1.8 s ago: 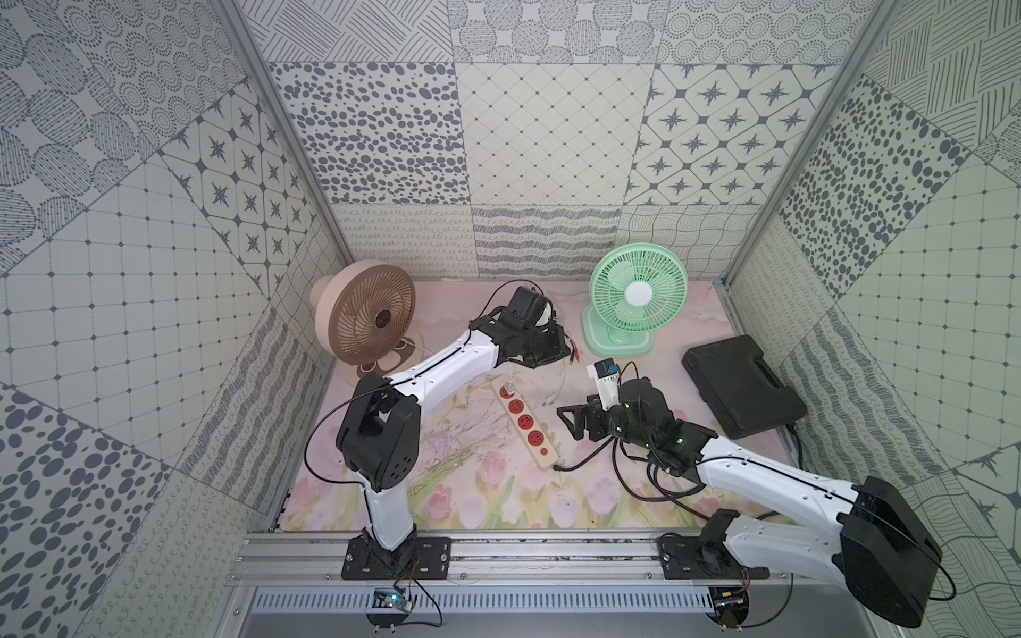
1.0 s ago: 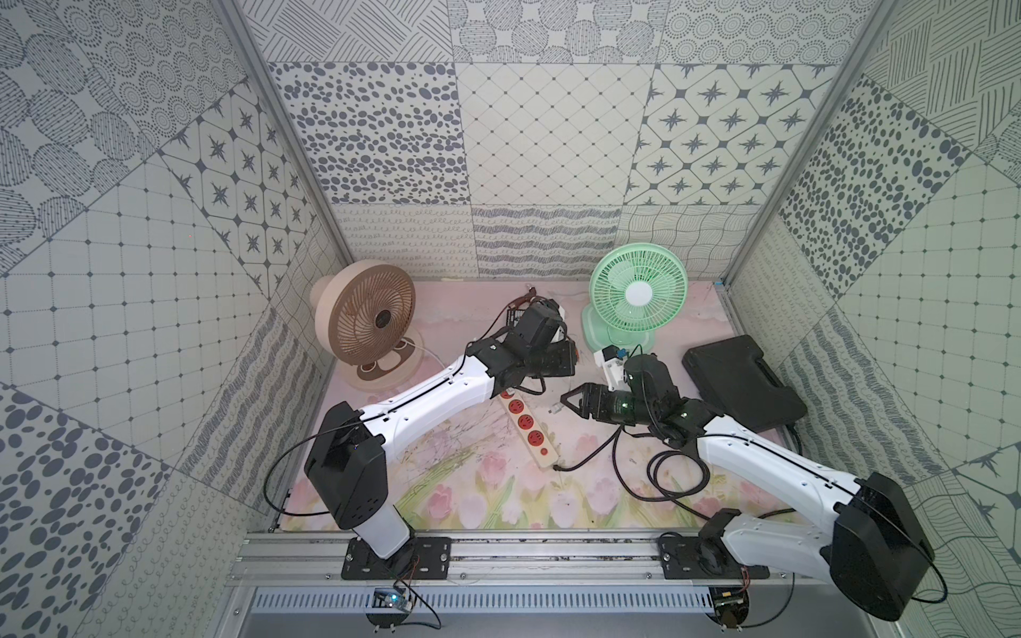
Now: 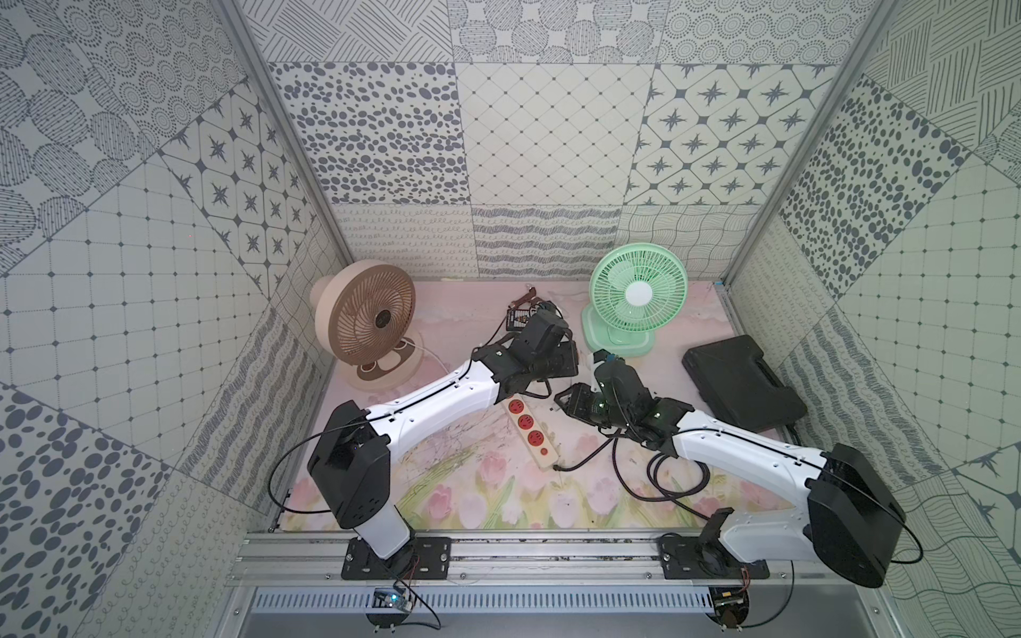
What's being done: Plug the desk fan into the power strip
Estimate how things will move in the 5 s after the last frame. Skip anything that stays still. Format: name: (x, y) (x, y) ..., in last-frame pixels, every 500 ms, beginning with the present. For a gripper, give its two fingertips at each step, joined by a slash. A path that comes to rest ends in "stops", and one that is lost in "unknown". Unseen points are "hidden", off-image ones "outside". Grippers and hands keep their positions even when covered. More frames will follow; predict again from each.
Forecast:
white fan plug: (557, 402) (557, 402) (557, 402) (561, 400) (590, 385) (605, 384) (596, 393) (582, 401) (568, 402) (557, 402) (548, 406)
robot's left gripper: (573, 352)/(575, 352) (575, 351)/(576, 350) (576, 350)/(577, 350) (562, 349)/(596, 346) (544, 354)/(583, 354) (509, 378)/(548, 379) (479, 404)/(516, 403) (472, 400)/(508, 396) (469, 399)/(505, 394) stops
robot's right gripper: (555, 398)/(564, 402) (552, 397)/(563, 403) (555, 397)/(560, 400) (563, 397)/(567, 398) (591, 383)/(594, 385) (614, 374)/(616, 376) (600, 391)/(602, 393) (583, 399)/(586, 400) (568, 399)/(572, 400) (558, 402)/(563, 402) (551, 410)/(555, 409)

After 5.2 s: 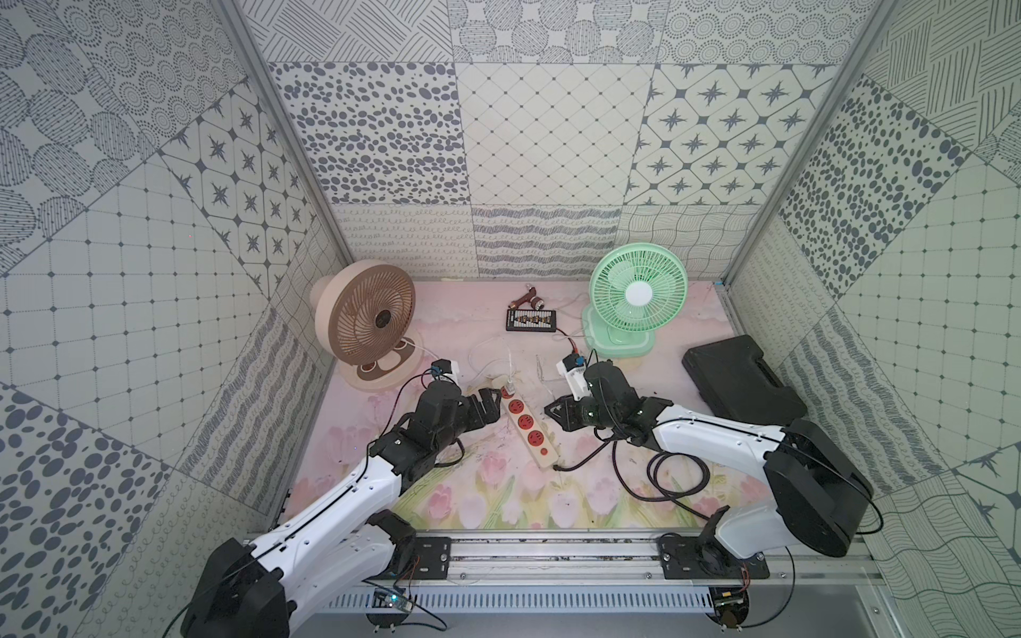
white fan plug: (544, 410) (534, 412) (531, 414) (529, 415) (528, 416) stops
robot's right gripper: (545, 411)/(549, 409) (533, 412)/(538, 410) (529, 414)/(534, 412) (527, 415)/(532, 413) (526, 416)/(531, 413) stops

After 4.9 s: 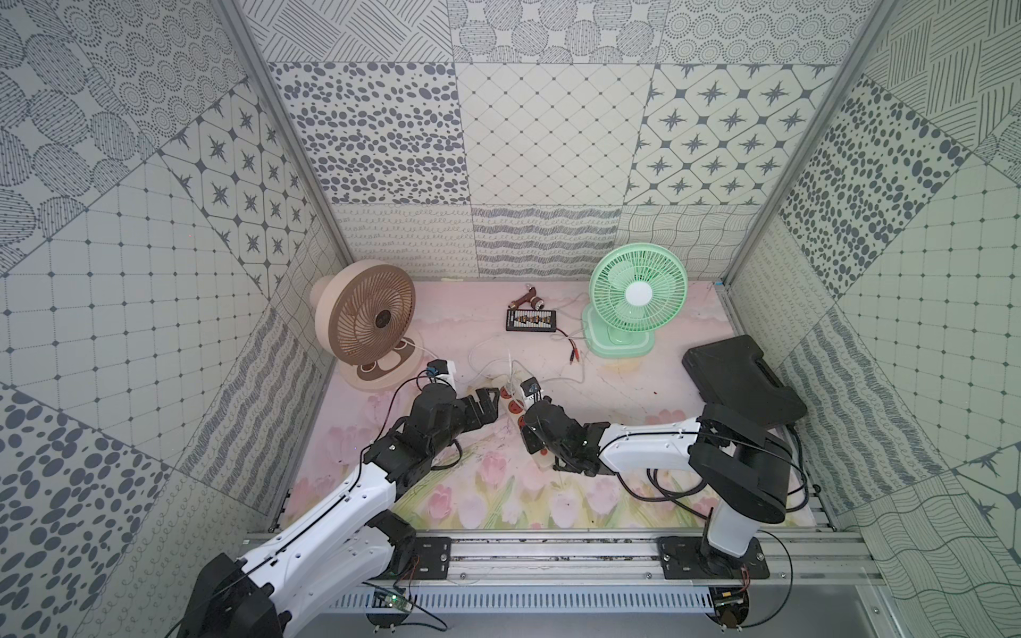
robot's left gripper: (463, 397)/(496, 388) (463, 397)/(496, 388) (463, 397)/(496, 388) (462, 397)/(494, 388) (458, 397)/(490, 389) (446, 397)/(477, 390) (431, 405)/(460, 397) (426, 410)/(458, 397) (422, 397)/(460, 382) (401, 386)/(441, 371) (402, 393)/(441, 385)
robot's right gripper: (525, 424)/(530, 421) (524, 422)/(530, 419) (523, 428)/(533, 422) (523, 441)/(539, 431) (522, 445)/(555, 423) (544, 439)/(576, 414) (574, 440)/(604, 409) (591, 415)/(625, 392) (631, 379)/(667, 376) (664, 373)/(701, 379) (675, 372)/(713, 381)

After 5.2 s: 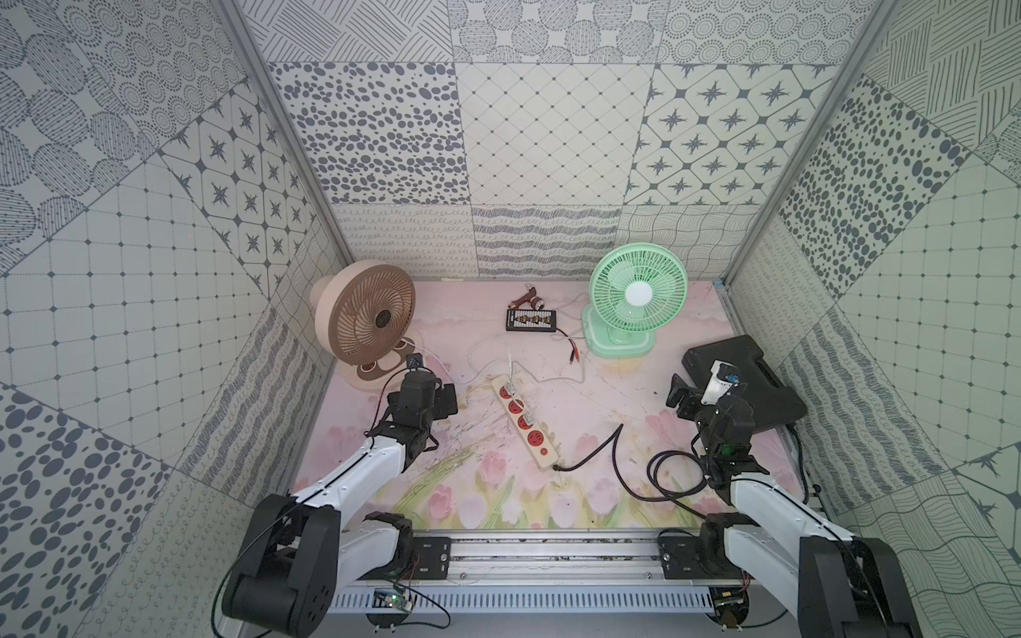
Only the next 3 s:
robot's left gripper: (407, 392)/(445, 386) (413, 379)/(450, 376) (416, 373)/(453, 371) stops
robot's right gripper: (676, 376)/(714, 385) (675, 371)/(714, 381) (669, 364)/(707, 372) (657, 360)/(694, 363) stops

